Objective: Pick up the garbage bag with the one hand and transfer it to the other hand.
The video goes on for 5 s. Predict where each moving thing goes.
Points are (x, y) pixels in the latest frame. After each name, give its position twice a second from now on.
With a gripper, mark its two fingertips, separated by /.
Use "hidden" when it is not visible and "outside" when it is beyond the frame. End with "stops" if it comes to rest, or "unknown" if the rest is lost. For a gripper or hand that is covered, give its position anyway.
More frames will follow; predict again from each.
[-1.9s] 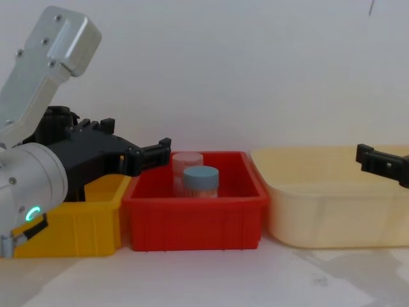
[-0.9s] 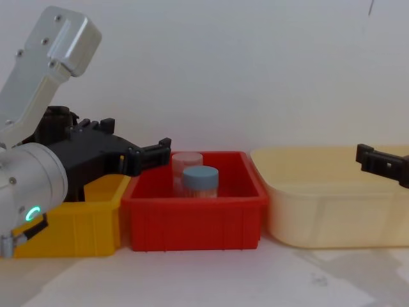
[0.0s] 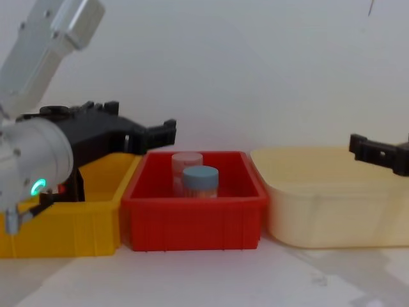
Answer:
robot's left gripper: (121, 104)/(175, 124) (103, 84)/(166, 96) (35, 90)/(103, 93) outside/(62, 104) outside/(58, 118) (10, 124)/(67, 123) (26, 131)/(78, 129) (36, 134)/(86, 131) (38, 134)/(88, 132) stops
robot's right gripper: (352, 140)/(408, 131) (300, 111)/(352, 104) (246, 98)/(296, 92) (215, 96)/(264, 89) (200, 100)/(249, 93) (199, 102)/(247, 95) (205, 107)/(252, 100) (203, 115)/(250, 108) (187, 139)/(233, 131) (175, 153)/(221, 144) (171, 167)/(216, 157)

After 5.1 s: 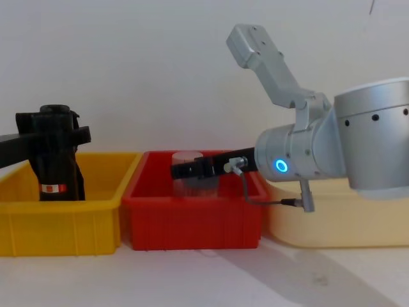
black garbage bag roll: (49, 177) (49, 177) (49, 177) (49, 176) (50, 176) (52, 175) (56, 170) (71, 138) (99, 83) (141, 57) (192, 67)
blue-lidded toothpick jar: (201, 196) (201, 196) (201, 196) (201, 196) (201, 196) (201, 196) (201, 195) (205, 164) (230, 98) (281, 70) (336, 94)
robot's left gripper: (39, 135)/(89, 132) (39, 135)/(89, 132) (39, 135)/(89, 132) (40, 135)/(88, 132) (51, 134)/(78, 132) (53, 134)/(75, 133) (60, 131)/(81, 131) (75, 102)/(96, 103) (100, 31)/(121, 32) (146, 12)/(165, 12) (204, 30)/(220, 28)
robot's right gripper: (171, 170)/(216, 159) (172, 176)/(216, 164) (178, 177)/(211, 167) (180, 176)/(208, 168) (181, 177)/(209, 169) (181, 177)/(209, 169) (181, 177)/(209, 169) (182, 146)/(210, 141) (212, 58)/(241, 59) (273, 22)/(304, 22) (342, 57)/(374, 57)

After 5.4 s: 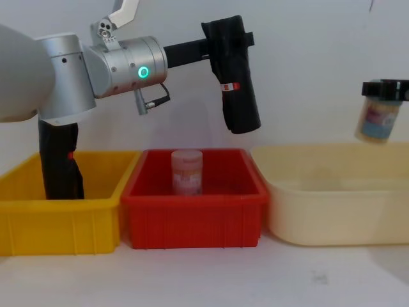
black garbage bag roll: (233, 74) (238, 75) (242, 77) stops
blue-lidded toothpick jar: (380, 114) (359, 145) (338, 175) (329, 182) stops
robot's left gripper: (240, 39)/(255, 37) (250, 40)/(265, 38) stops
robot's right gripper: (366, 86)/(398, 85) (368, 86)/(400, 88) (360, 84)/(407, 88) (351, 81)/(400, 85) (329, 76)/(374, 80) (289, 75)/(329, 72) (252, 88)/(290, 74) (240, 103)/(279, 87) (232, 102)/(270, 87) (224, 101)/(262, 87) (221, 102)/(255, 90)

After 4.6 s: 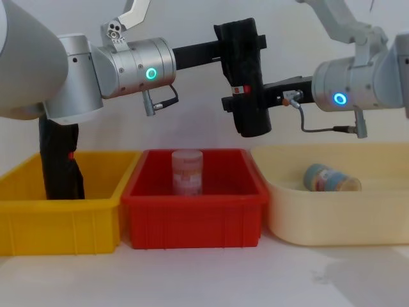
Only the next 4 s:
black garbage bag roll: (243, 77) (243, 77) (243, 77) (242, 78) (253, 76) (295, 69) (361, 61) (403, 168) (390, 198)
robot's left gripper: (252, 41)/(267, 39) (252, 41)/(267, 39) (252, 41)/(267, 39) (251, 41)/(270, 38) (243, 42)/(277, 37) stops
robot's right gripper: (222, 102)/(260, 88) (222, 102)/(253, 91) (226, 100)/(247, 93) (226, 100)/(247, 93) (233, 97)/(254, 90) (276, 91)/(298, 85) (345, 79)/(369, 74) (367, 74)/outside (374, 72)/outside

